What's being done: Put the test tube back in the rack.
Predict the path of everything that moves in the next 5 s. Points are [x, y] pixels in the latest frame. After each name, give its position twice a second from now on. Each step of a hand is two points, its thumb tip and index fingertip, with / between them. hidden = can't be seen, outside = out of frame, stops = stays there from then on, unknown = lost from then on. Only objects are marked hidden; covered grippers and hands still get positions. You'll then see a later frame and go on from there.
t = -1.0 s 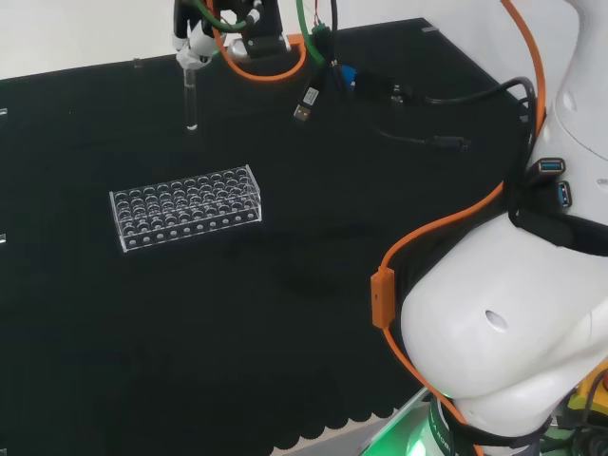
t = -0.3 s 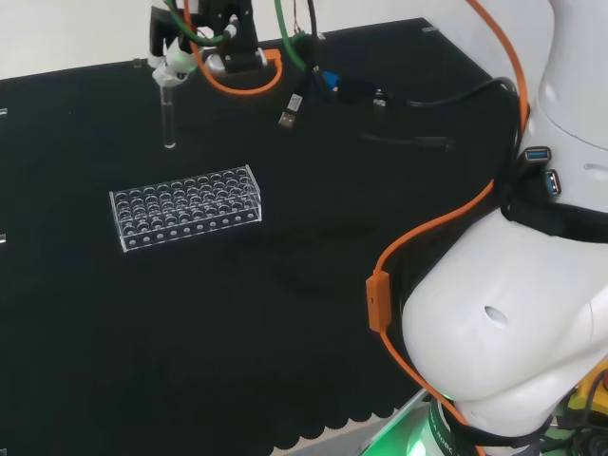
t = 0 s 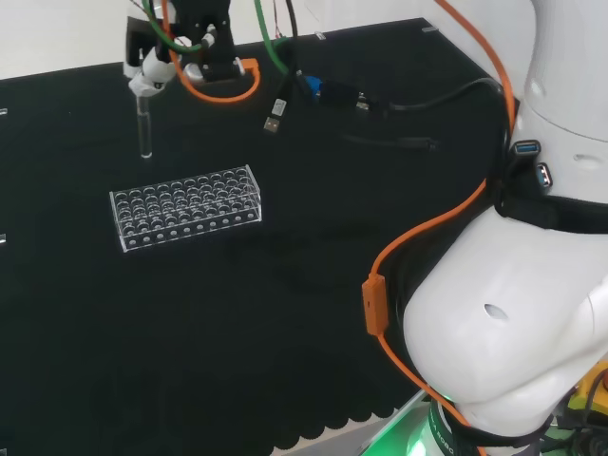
clear glass test tube: [143, 122] [120, 142] [110, 161] [110, 165] [118, 175] [117, 175] [115, 172] [116, 173] [117, 175] stops
black and white robot hand: [142, 91]/[136, 81] [117, 109]/[111, 99] [107, 130]/[102, 120] [105, 137]/[100, 126] [114, 146]/[108, 136] [113, 146]/[107, 136] [111, 144]/[105, 133] [112, 144]/[106, 134] [113, 147]/[107, 136] stops

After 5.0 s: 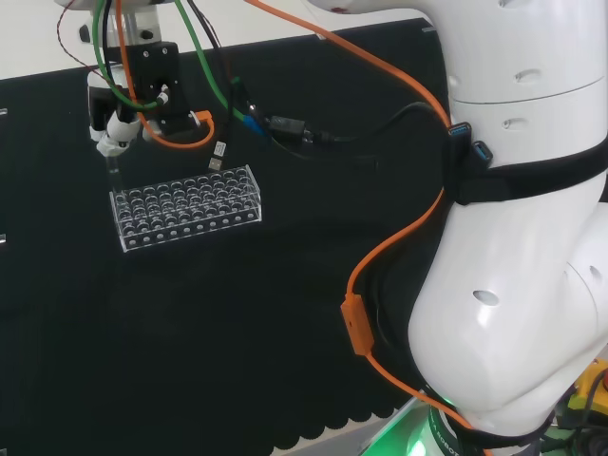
clear glass test tube: [115, 179] [117, 185] [119, 193] [120, 196] [119, 196] [119, 197] [119, 198] [118, 199] [110, 197] stops
black and white robot hand: [109, 150]/[104, 140] [111, 158]/[105, 147] [113, 165]/[108, 155] [113, 168]/[108, 158] [111, 169]/[105, 159] [112, 174]/[105, 164] [112, 179]/[105, 170] [112, 183]/[103, 171] [109, 180]/[89, 158] [107, 173]/[87, 149] [105, 143]/[85, 117]

